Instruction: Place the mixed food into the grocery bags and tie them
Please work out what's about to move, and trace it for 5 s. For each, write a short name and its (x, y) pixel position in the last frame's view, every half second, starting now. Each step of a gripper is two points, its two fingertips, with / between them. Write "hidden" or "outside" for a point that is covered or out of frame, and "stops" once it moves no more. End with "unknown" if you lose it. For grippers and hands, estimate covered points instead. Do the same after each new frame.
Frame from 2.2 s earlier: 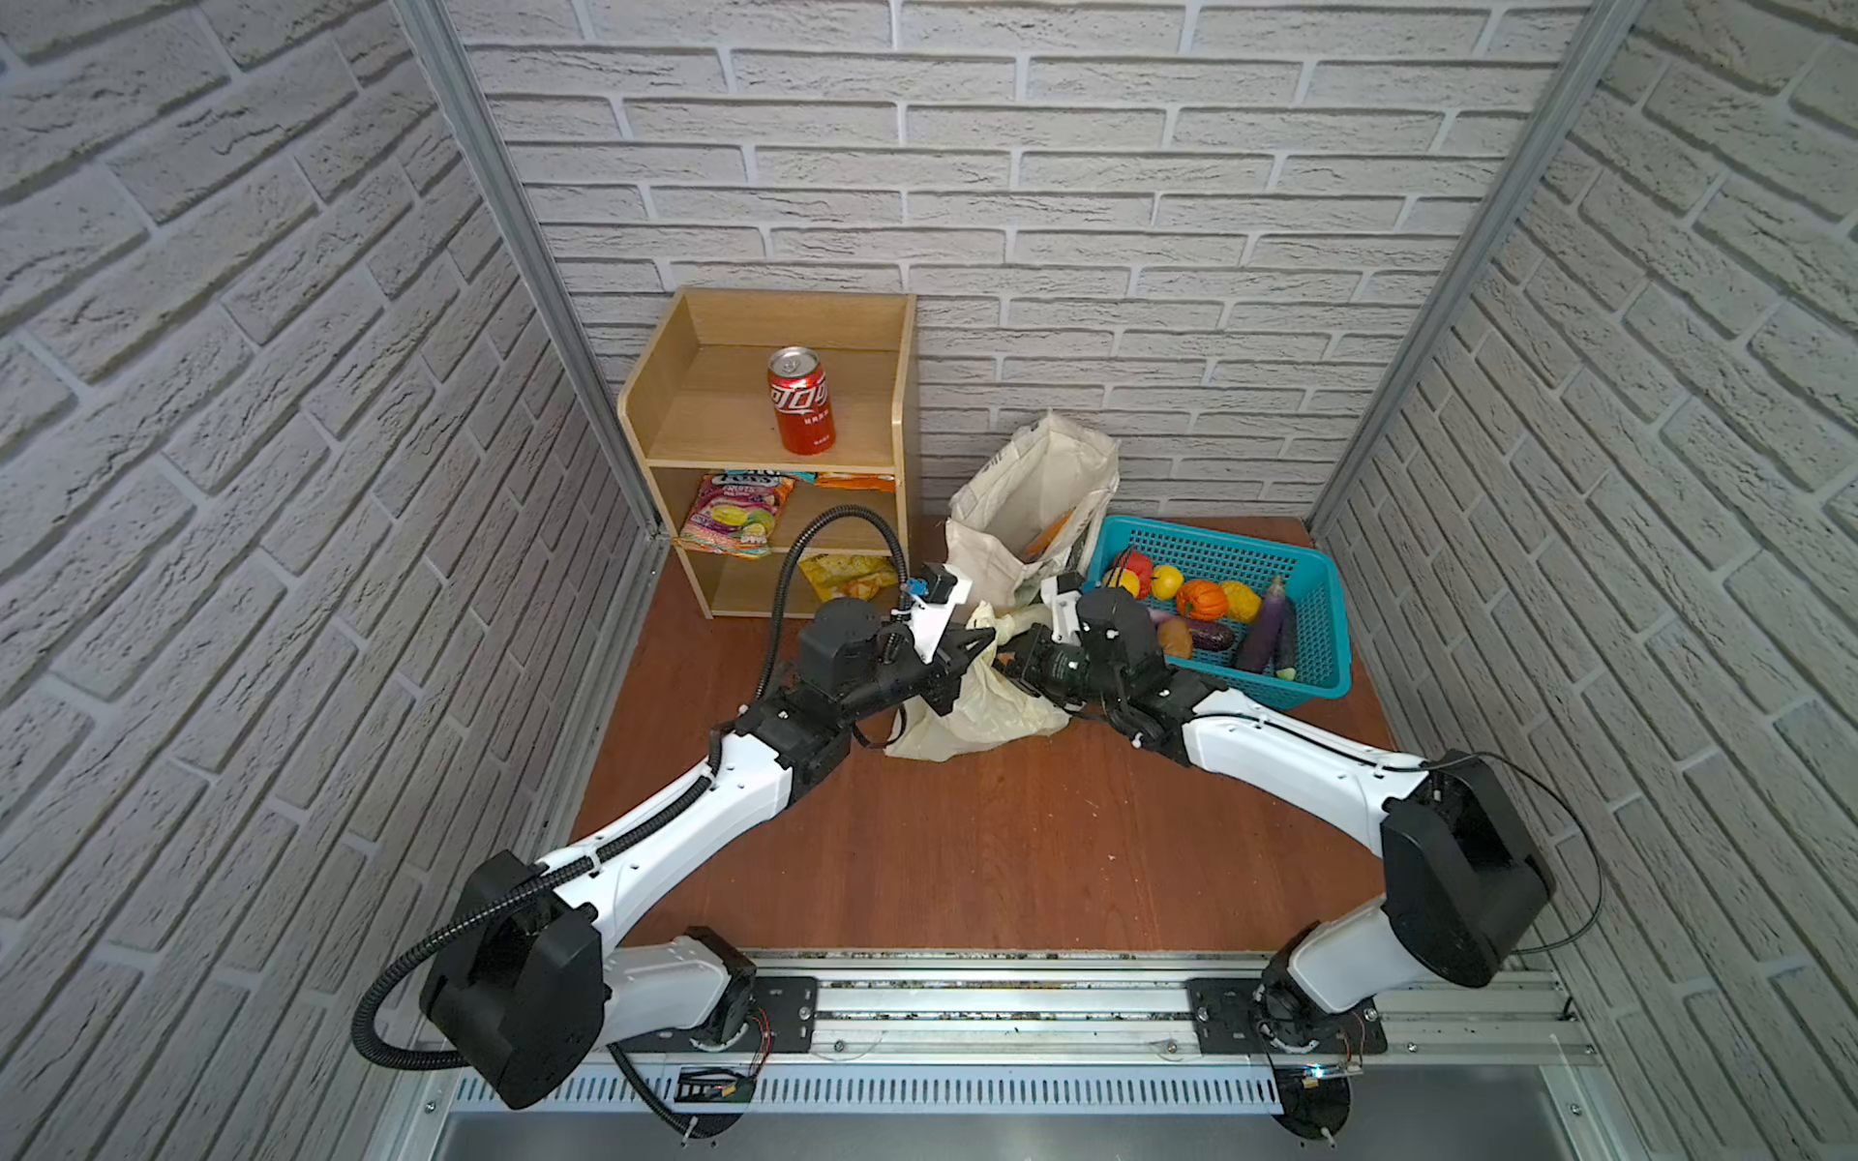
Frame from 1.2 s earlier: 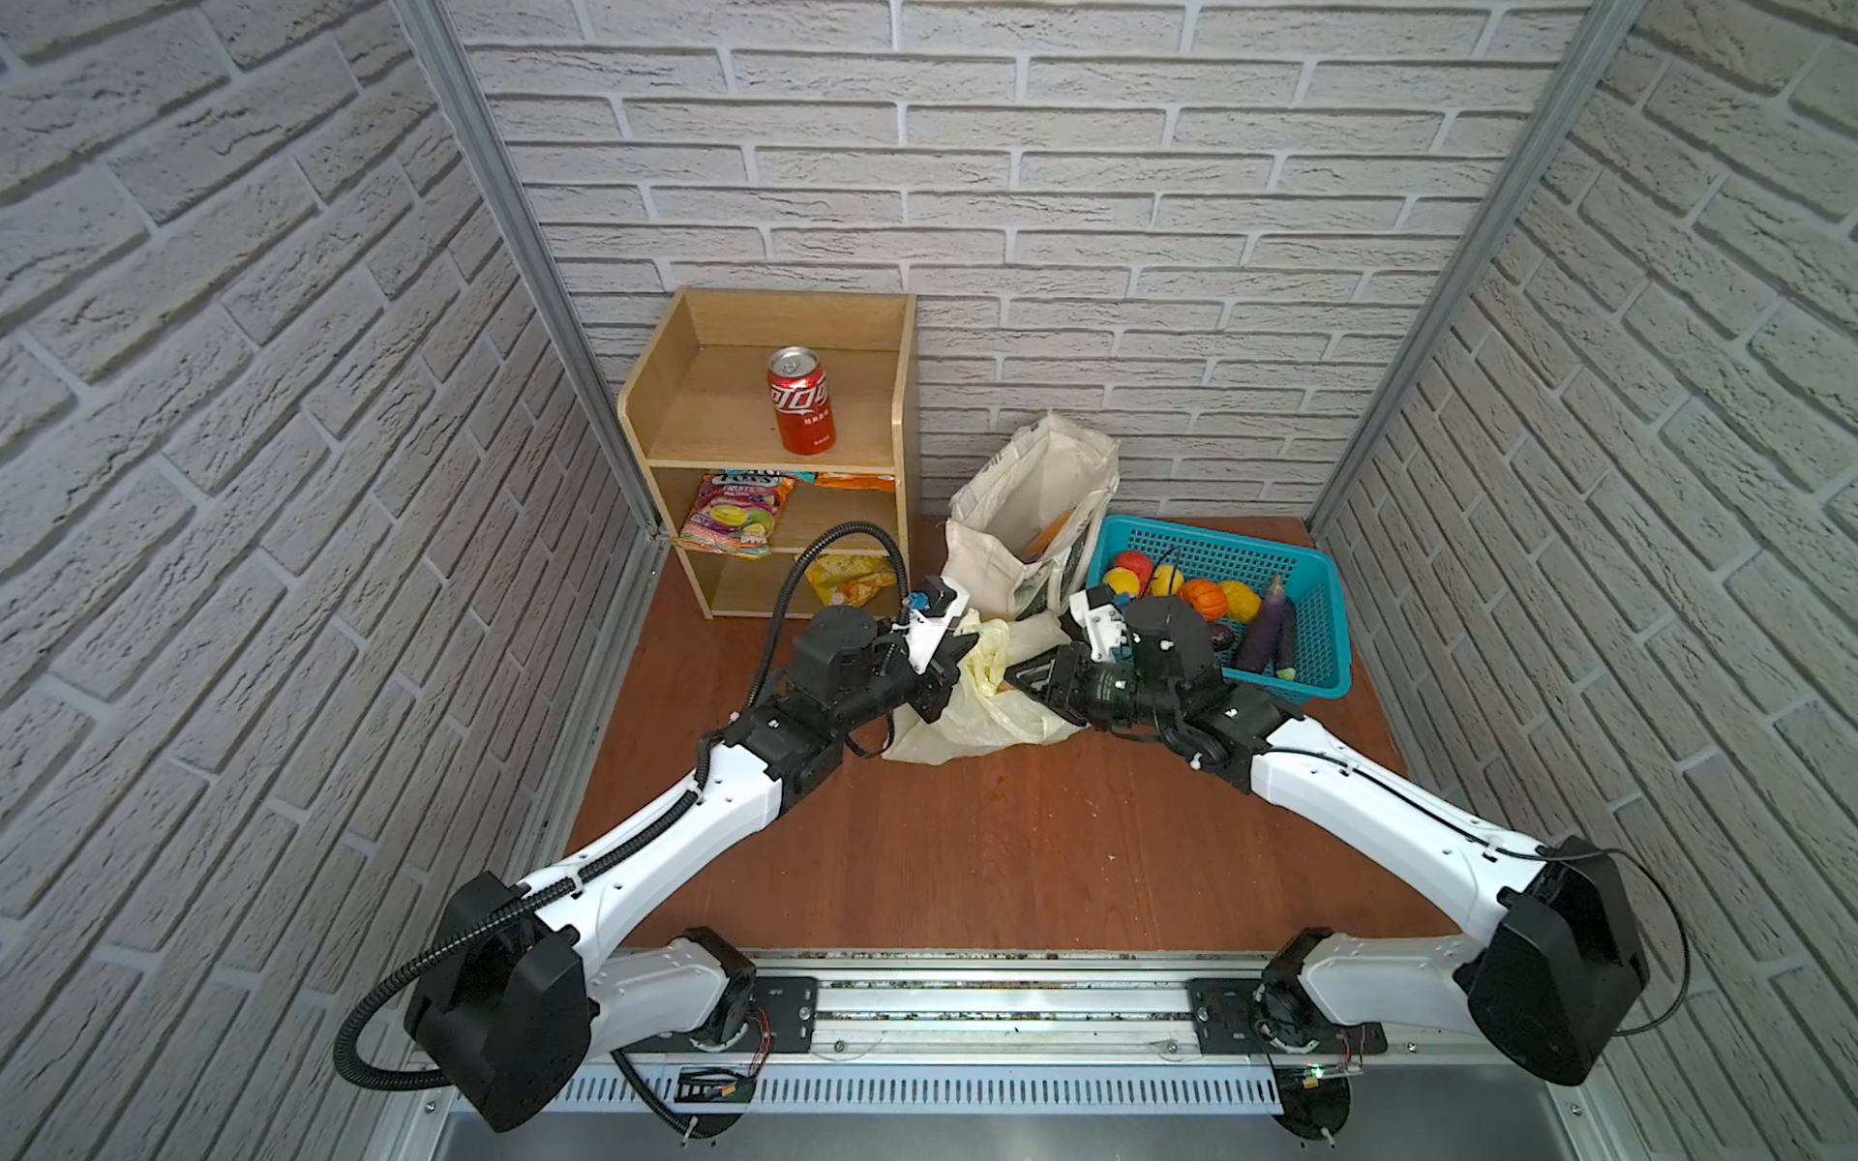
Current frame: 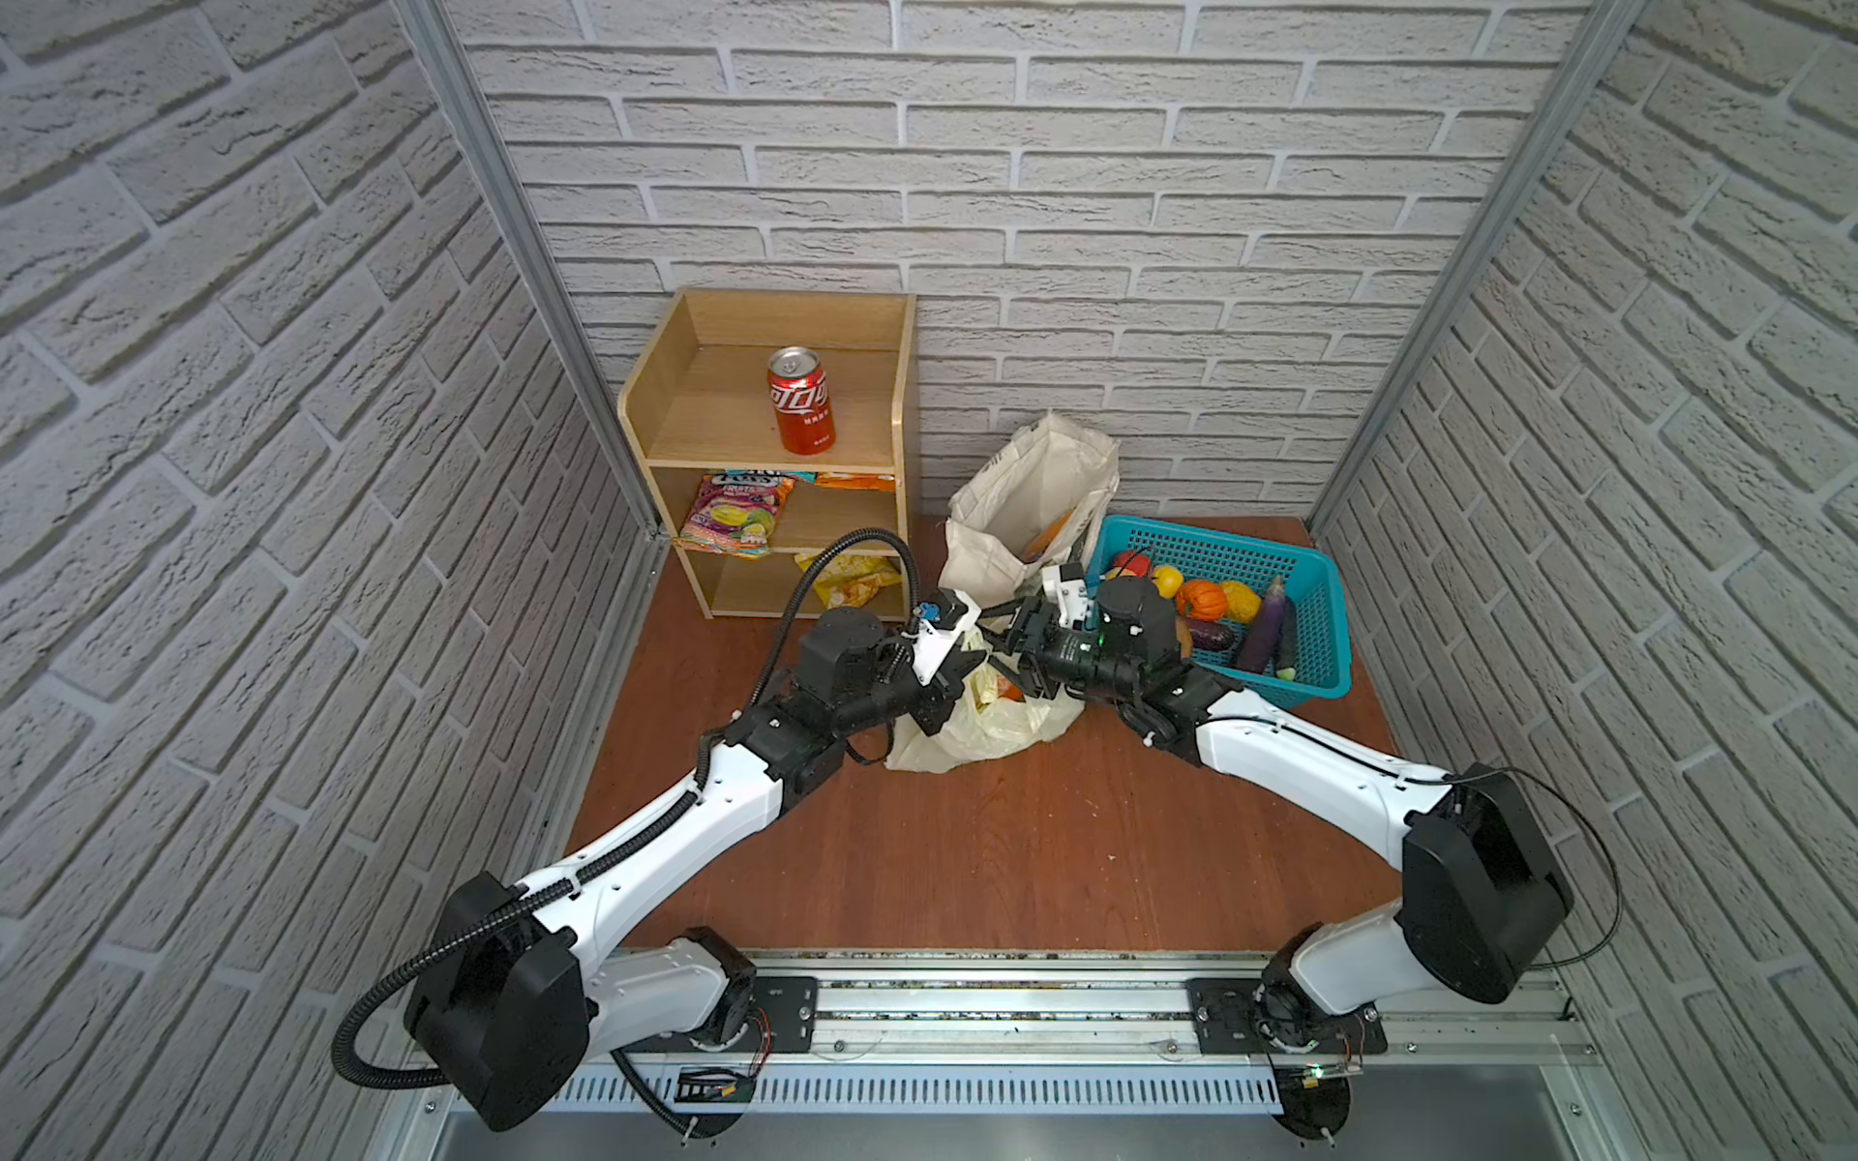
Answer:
pale yellow plastic bag: (984, 705) (973, 713) (969, 713) (973, 715) (977, 716) (978, 718) (977, 737) stops
robot's left gripper: (983, 656)/(984, 657) (991, 668)/(991, 669) (964, 643)/(994, 678) (907, 628)/(936, 646) (963, 671)/(980, 681) (945, 635)/(967, 647) (955, 632)/(979, 645) (912, 624)/(947, 641) (926, 647)/(952, 665) (946, 649)/(970, 666) (959, 643)/(979, 658)
robot's right gripper: (964, 619)/(978, 649) (950, 629)/(952, 638) (958, 623)/(958, 624) (967, 607)/(967, 608) (969, 616)/(968, 616) (982, 629)/(979, 632) stops

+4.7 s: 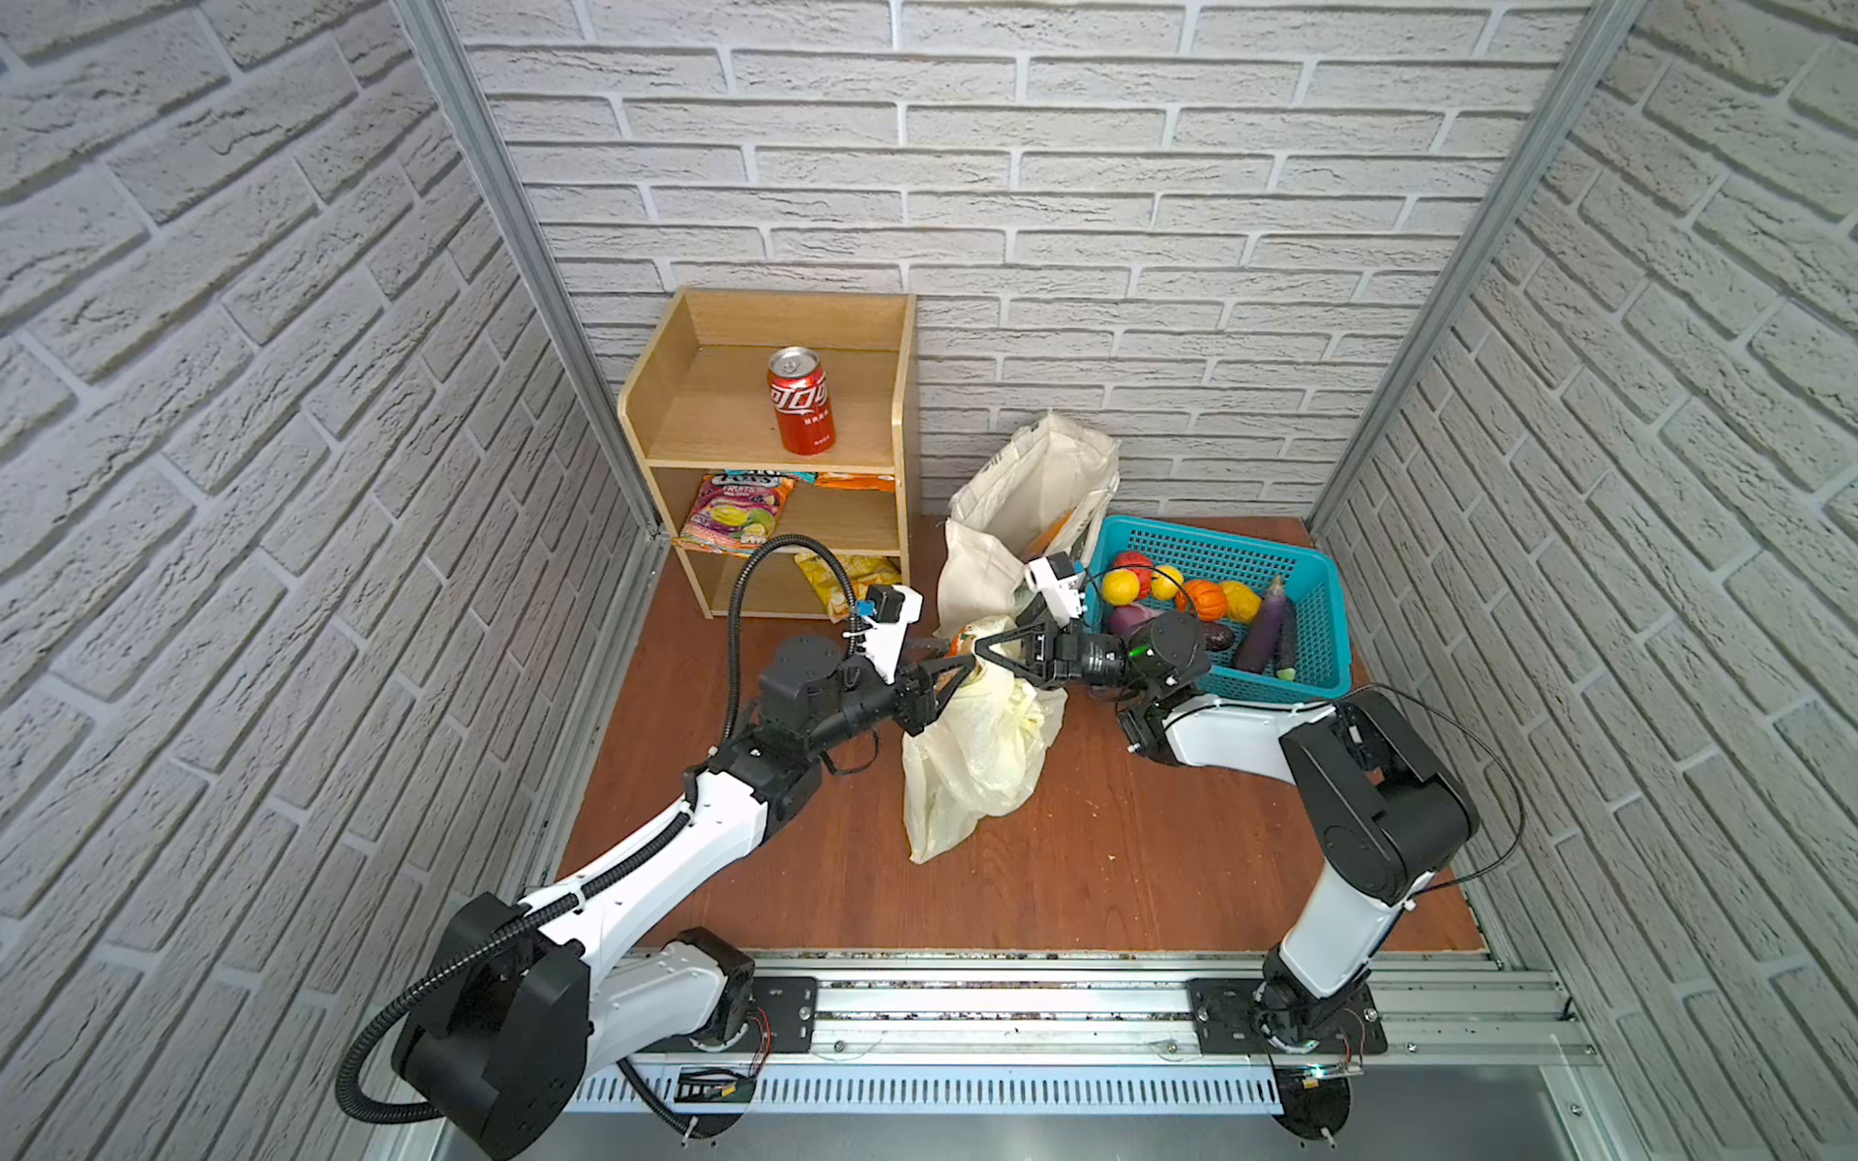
robot's right gripper: (976, 647)/(975, 647) (977, 645)/(977, 646) (985, 643)/(980, 648) (1029, 640)/(1022, 648) (1048, 691)/(1051, 693) (1012, 713)/(1024, 709) (1010, 691)/(1011, 690) (1060, 682)/(1061, 683) (1027, 682)/(1028, 682) stops

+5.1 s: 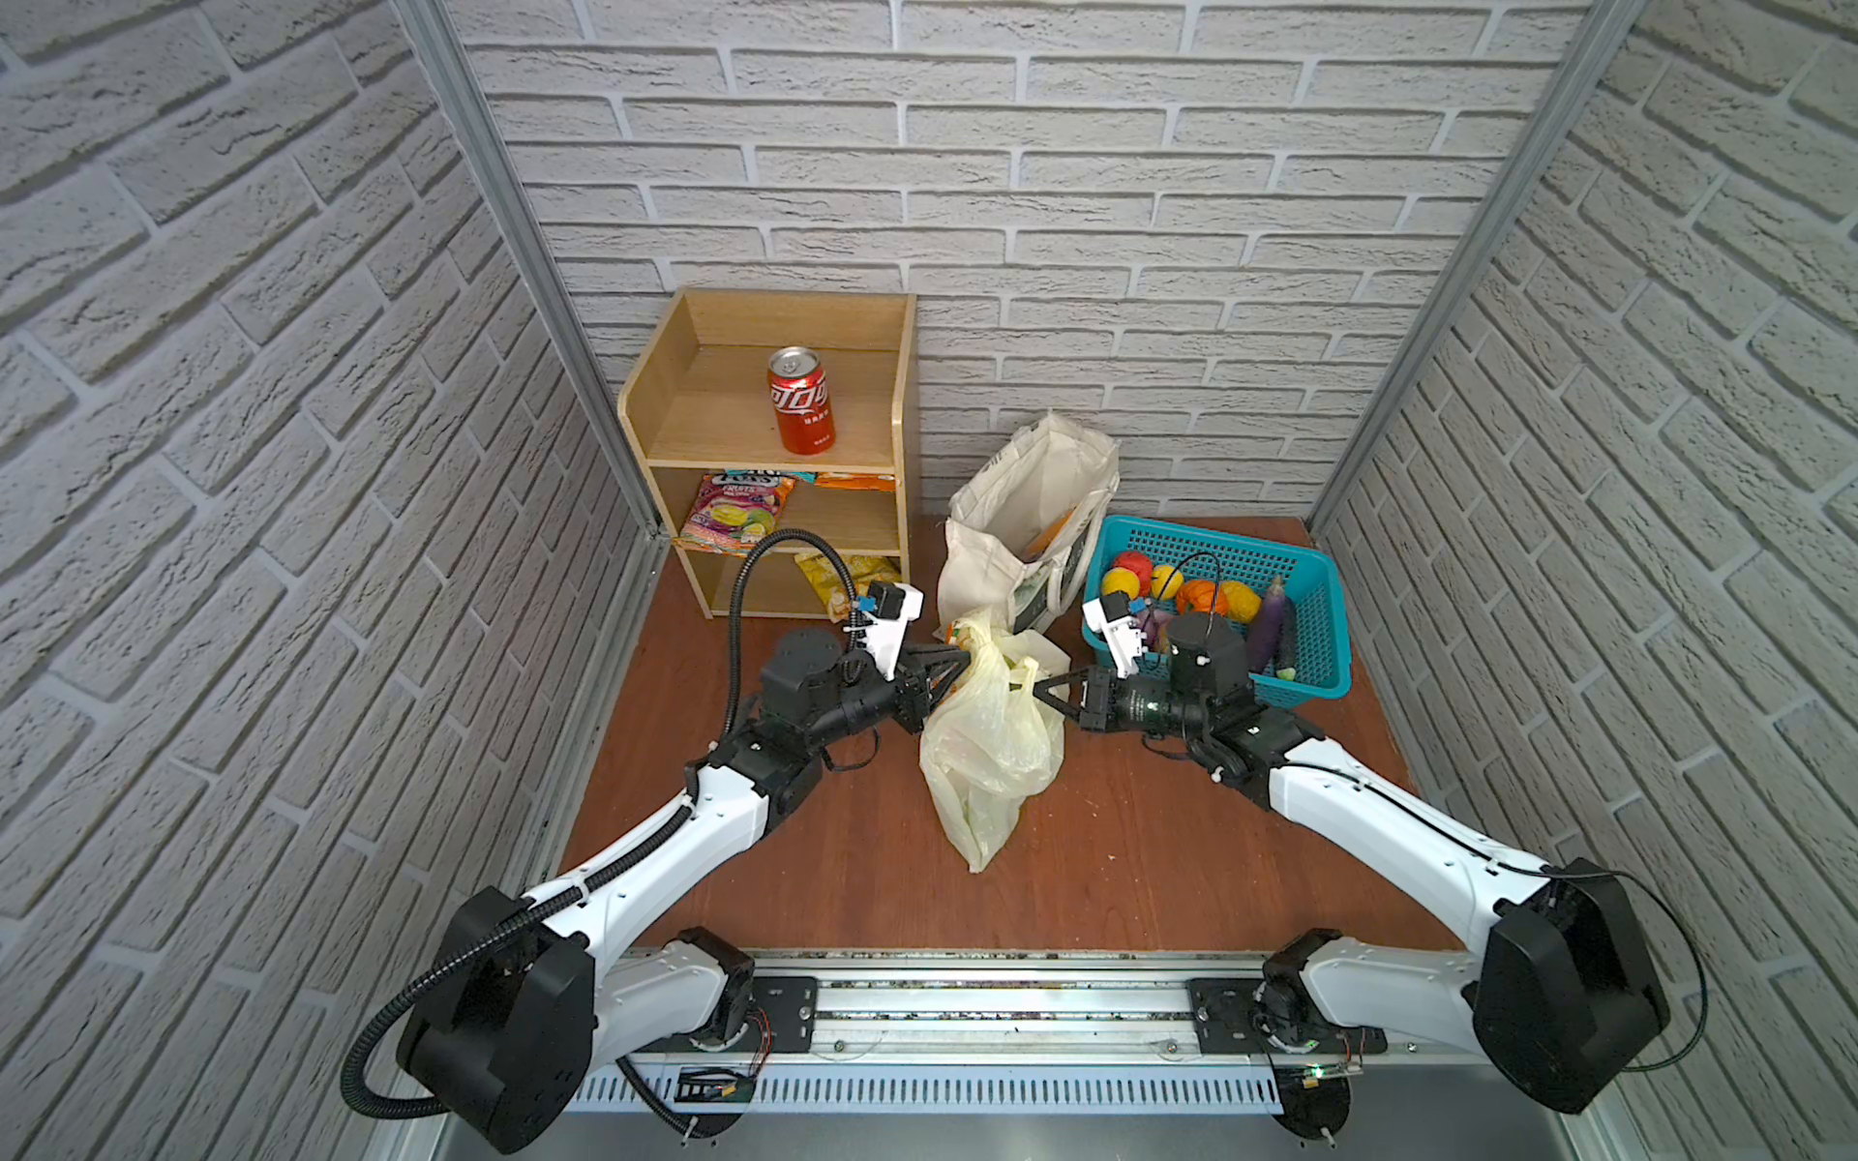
robot's left gripper: (960, 653)/(969, 659) (971, 650)/(990, 663) (973, 638)/(973, 638) (950, 626)/(971, 642) (978, 654)/(1008, 682) (1002, 657)/(1032, 685) (1016, 669)/(1016, 669) (1013, 668)/(1017, 672) (1009, 673)/(1020, 684) (940, 645)/(972, 673) (941, 649)/(971, 667)
robot's right gripper: (1034, 690)/(1035, 690) (1022, 697)/(1023, 697) (1047, 682)/(1048, 682) (1066, 674)/(1067, 674) (1066, 659)/(1067, 659) (1057, 668)/(1058, 667) (1054, 697)/(1069, 694) (1044, 634)/(1072, 627) (995, 653)/(1006, 652) (1017, 651)/(1017, 651) (1009, 636)/(1010, 636)

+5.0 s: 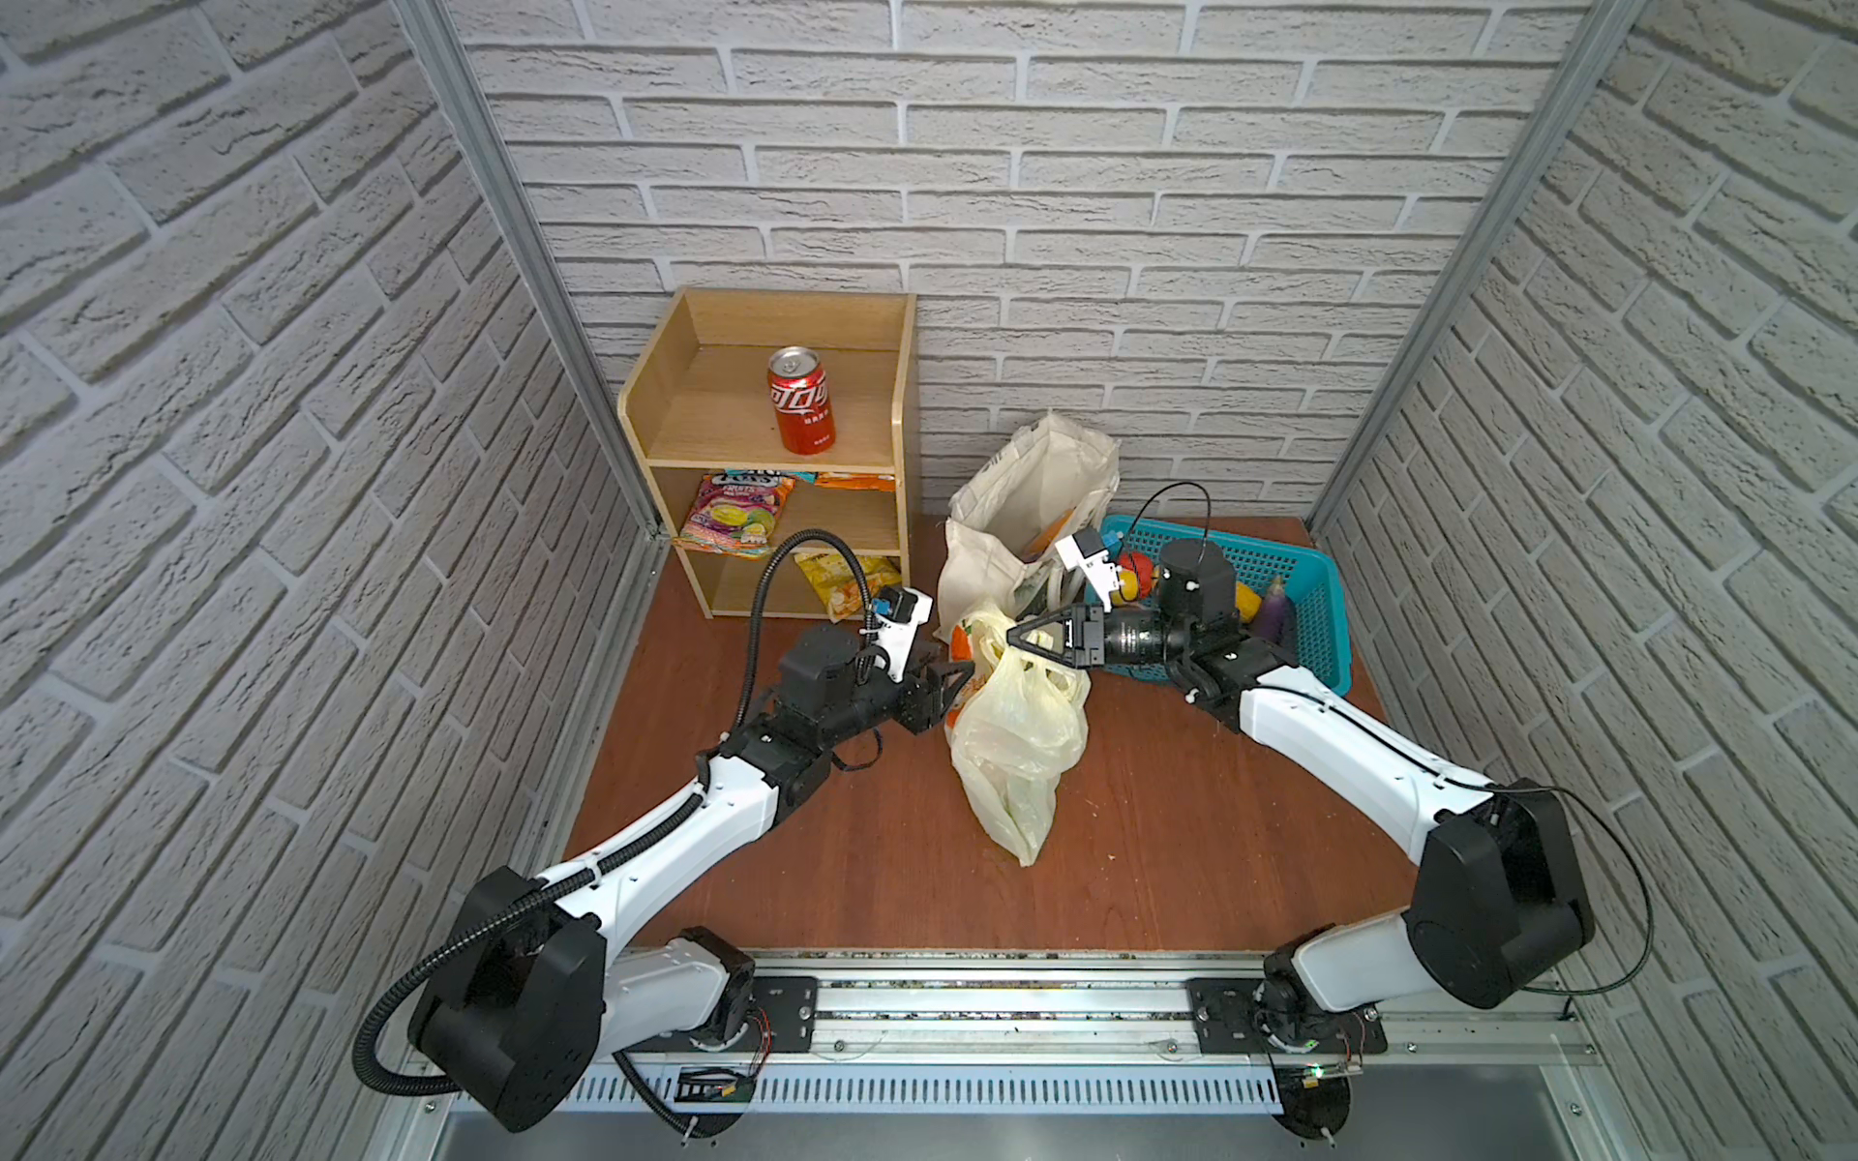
robot's left gripper: (941, 649)/(971, 667) (956, 651)/(980, 667) (963, 654)/(985, 670) (966, 656)/(988, 672) (977, 670)/(997, 686) (952, 656)/(973, 671) (982, 657)/(998, 673) (990, 678)/(1004, 691) (1000, 671)/(1007, 678) stops
robot's right gripper: (1009, 636)/(1010, 636) (1031, 654)/(1047, 653) (1028, 647)/(1054, 639) (1022, 671)/(1023, 671) (1017, 654)/(1018, 654) (1011, 663)/(1011, 663) (1014, 676)/(1014, 676) (1015, 675)/(1015, 675) (1016, 676)/(1016, 676) (1044, 661)/(1050, 658) (1073, 697)/(1085, 694)

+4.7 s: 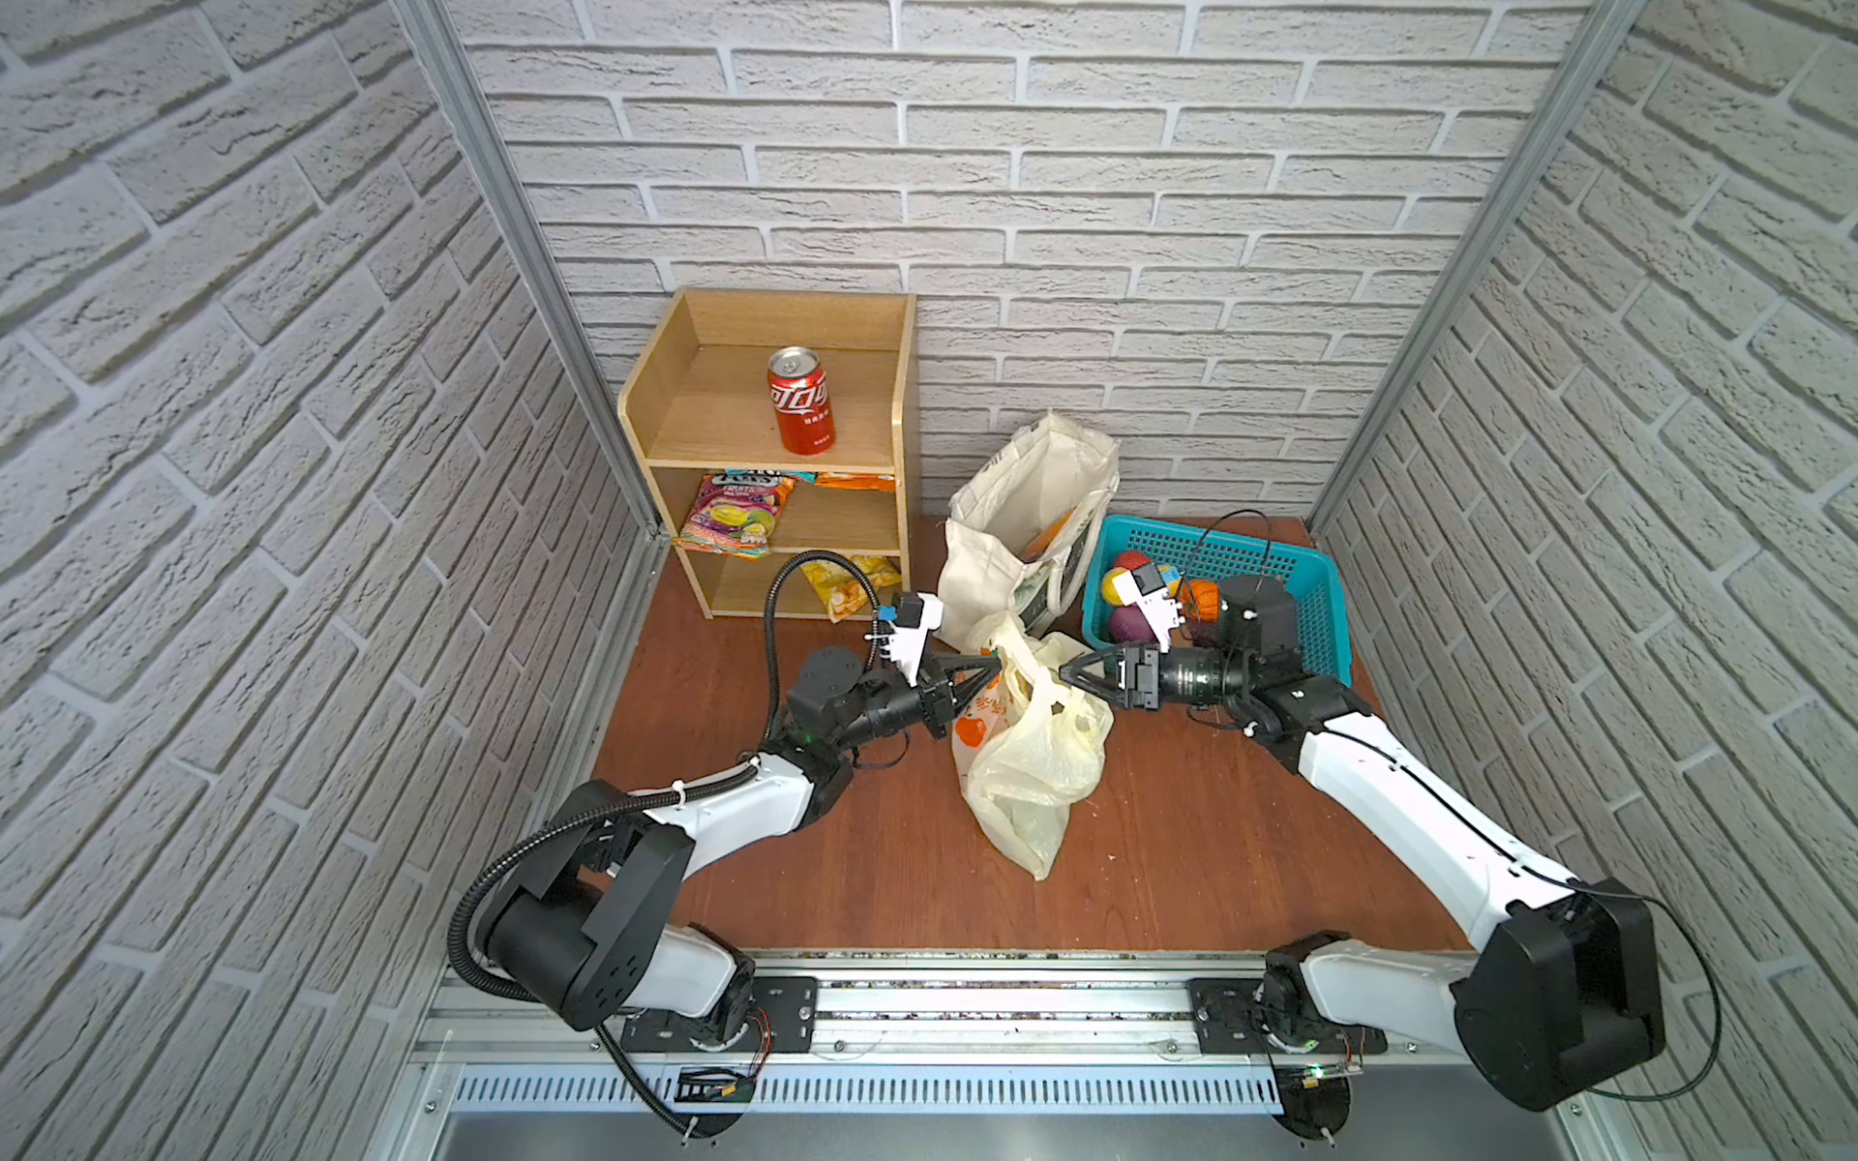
robot's right gripper: (1062, 672)/(1070, 668) (1077, 701)/(1089, 698) (1096, 690)/(1112, 687) (1097, 649)/(1123, 636) (1055, 668)/(1093, 646) (1036, 682)/(1067, 662) (1025, 685)/(1058, 666) (1038, 672)/(1077, 654) (1040, 685)/(1045, 683) (1045, 679)/(1045, 679) (1025, 687)/(1025, 686)

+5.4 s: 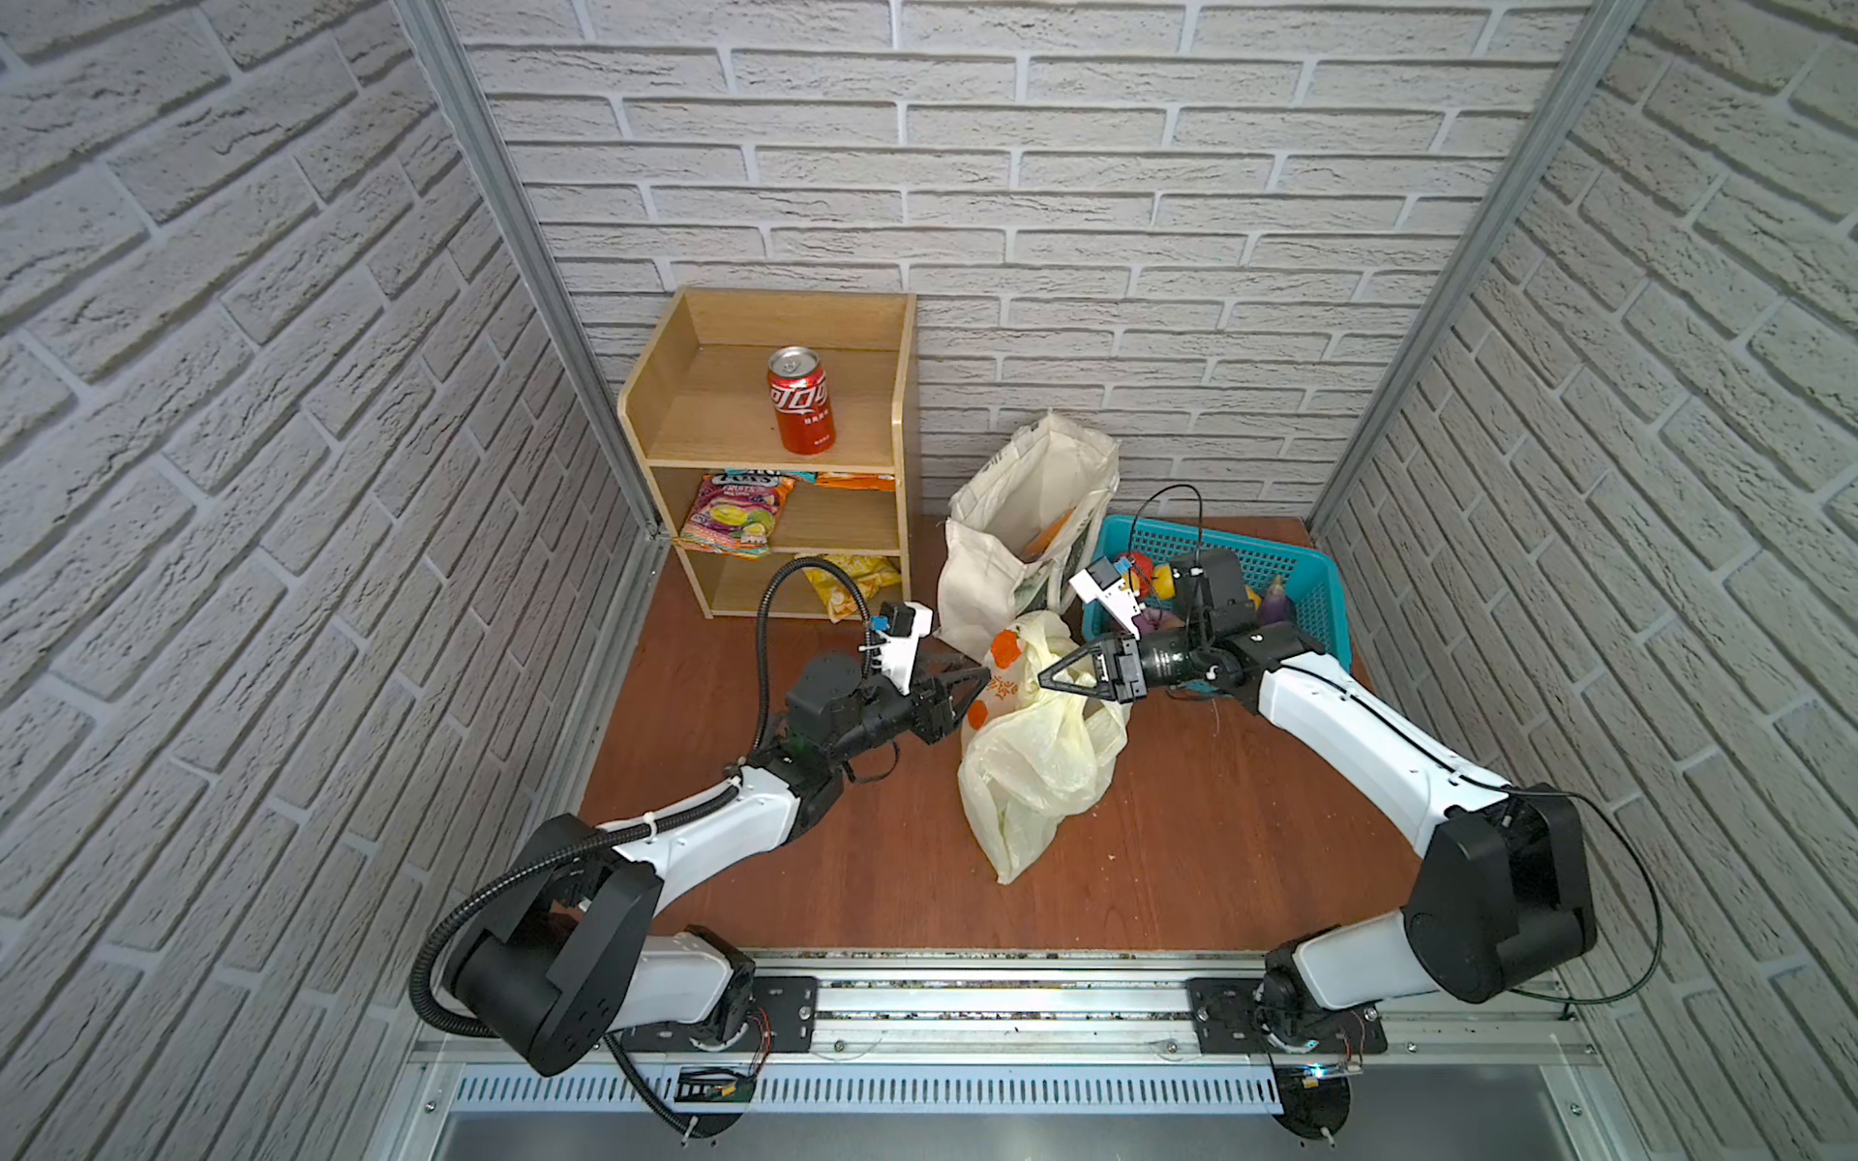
robot's left gripper: (964, 660)/(988, 676) (997, 663)/(1012, 680) (1020, 677)/(1030, 691) (1029, 673)/(1039, 687) (1037, 682)/(1037, 682) (1030, 671)/(1030, 671) (1026, 668)/(1026, 668) (1025, 670)/(1025, 670) (1023, 669)/(1024, 669) (997, 662)/(997, 662) (1018, 664)/(1027, 675)
robot's right gripper: (1040, 682)/(1040, 682) (1044, 688)/(1044, 688) (1044, 686)/(1044, 686) (1043, 684)/(1043, 684) (1043, 684)/(1043, 683) (1055, 671)/(1062, 665) (1086, 687)/(1098, 681) (1073, 718)/(1087, 714) (1068, 722)/(1069, 722) (1094, 692)/(1095, 692) (1090, 694)/(1091, 694)

